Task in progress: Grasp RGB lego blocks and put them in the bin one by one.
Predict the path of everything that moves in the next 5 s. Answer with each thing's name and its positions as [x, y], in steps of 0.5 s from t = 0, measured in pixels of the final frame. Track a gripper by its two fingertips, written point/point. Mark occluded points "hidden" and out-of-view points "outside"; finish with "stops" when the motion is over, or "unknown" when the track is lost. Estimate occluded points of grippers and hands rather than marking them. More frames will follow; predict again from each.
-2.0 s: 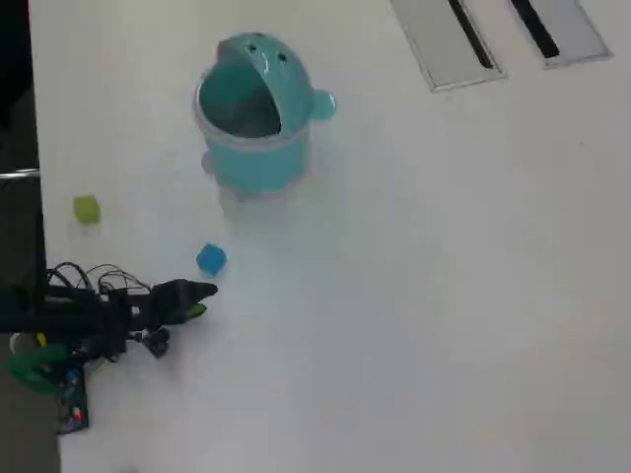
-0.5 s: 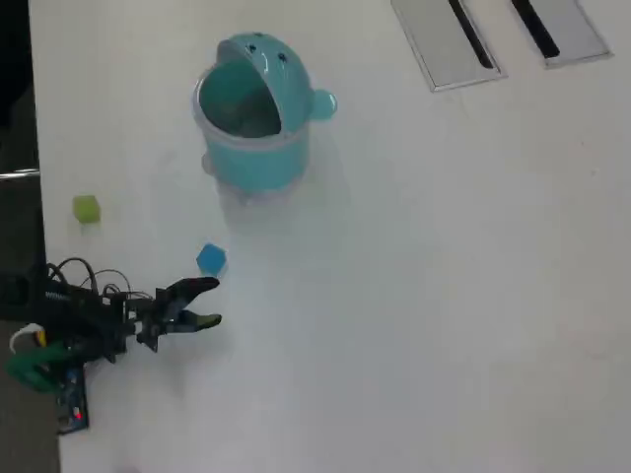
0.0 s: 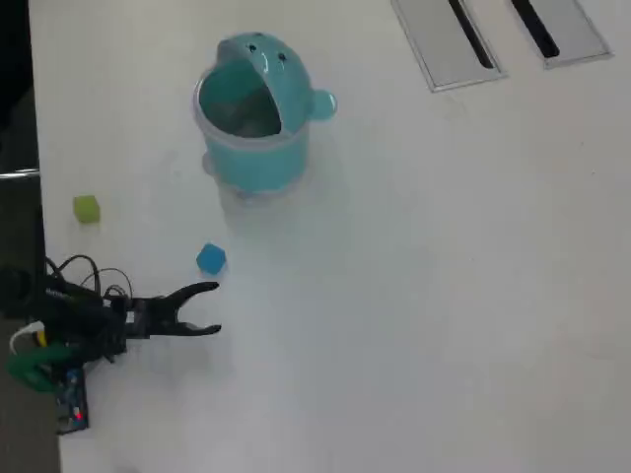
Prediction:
gripper: [221, 294]/[220, 318] [222, 320]/[215, 343] [213, 351]/[200, 372] [194, 386]/[175, 403] [167, 418]/[145, 430] [146, 447]/[122, 456] outside outside outside outside [178, 467]/outside

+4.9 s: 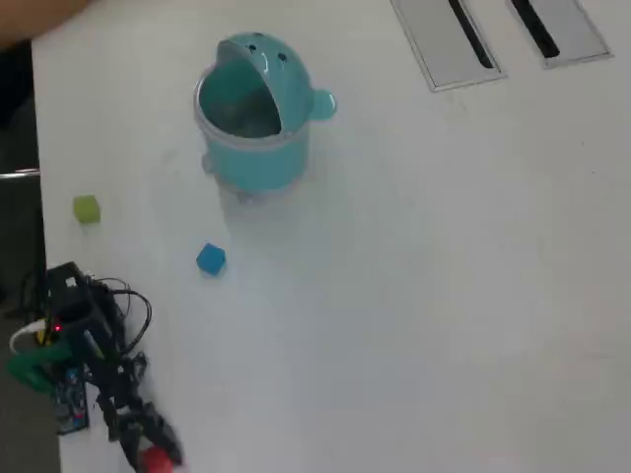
red block: [156, 462] [196, 406] [220, 342] [214, 219] [210, 142] [214, 94] [231, 112] [248, 129] [254, 136] stops
gripper: [172, 471]/outside [213, 403]/[204, 415] [238, 328]/[234, 341] [218, 198]/[224, 204] [194, 95]/[203, 96] [219, 83]/[227, 83] [233, 70]/[242, 69] [213, 62]/[228, 62] [198, 86]/[216, 88] [189, 121]/[207, 124] [176, 138]/[194, 142]

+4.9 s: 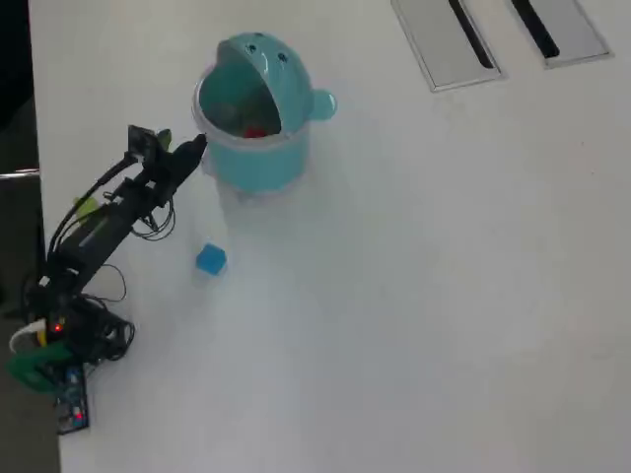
green block: [87, 209] [87, 209] [87, 209] [87, 209] [87, 209] hidden hidden [84, 206] [85, 170] [141, 106] [184, 79]
gripper: [178, 133]/[197, 137] [154, 151]/[173, 155] [109, 170]/[130, 170] [48, 195]/[69, 187] [62, 207]/[81, 199] [66, 211]/[85, 203] [71, 211]/[88, 203] [74, 212]/[88, 205] [75, 169]/[87, 166] [132, 87]/[145, 90] [193, 46]/[204, 51]

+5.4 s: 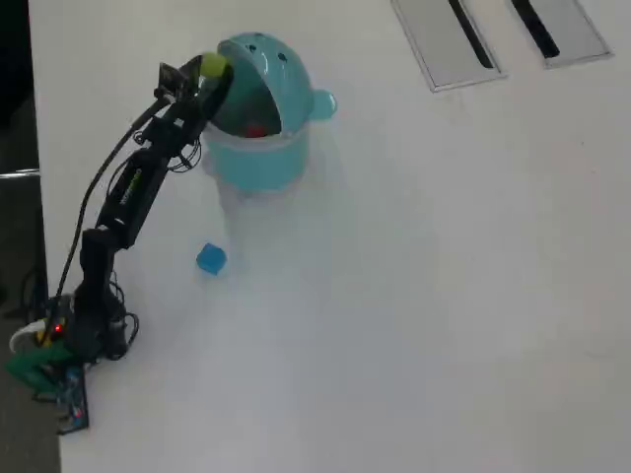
blue block: [211, 259] [211, 259] [211, 259] [211, 259] [211, 259] [211, 259] [211, 259] [211, 258] [213, 257] [215, 243] [214, 210]
gripper: [219, 56]/[230, 61] [223, 62]/[241, 71] [199, 112]/[217, 122] [204, 165]/[220, 176] [203, 205]/[218, 216] [202, 240]/[216, 249] [201, 246]/[215, 255] [204, 250]/[219, 259] [206, 251]/[218, 260] [211, 251]/[218, 257] [210, 200]/[218, 207]

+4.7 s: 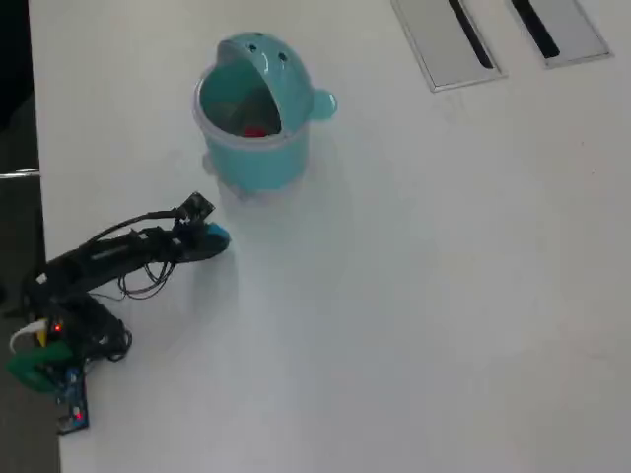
blue block: [216, 236] [213, 193] [210, 128] [219, 96] [231, 95] hidden hidden hidden hidden hidden hidden
gripper: [214, 230]/[222, 236] [213, 181]/[221, 189] [208, 117]/[219, 125] [217, 84]/[227, 91] [227, 75]/[241, 84] [214, 72]/[232, 81] [214, 109]/[232, 121] [227, 110]/[243, 129] [240, 109]/[253, 132] [244, 120]/[256, 141] [239, 155]/[250, 173]

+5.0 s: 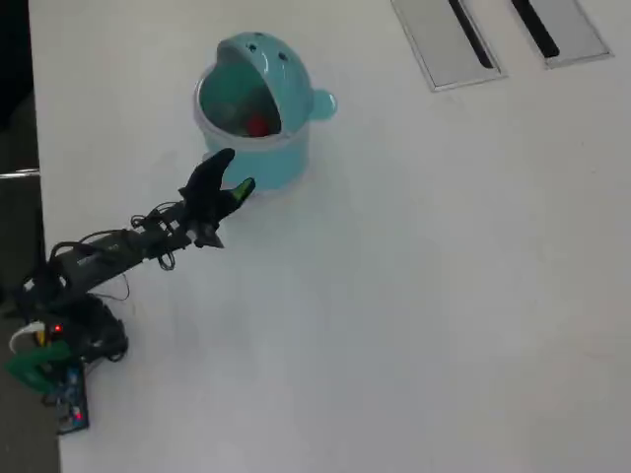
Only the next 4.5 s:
gripper: [239, 155]/[250, 173] [228, 204]/[237, 221] [225, 234]/[231, 249] [207, 252]/[213, 266] [207, 255]/[213, 269] [217, 284]/[213, 299] [214, 290]/[206, 304] stops

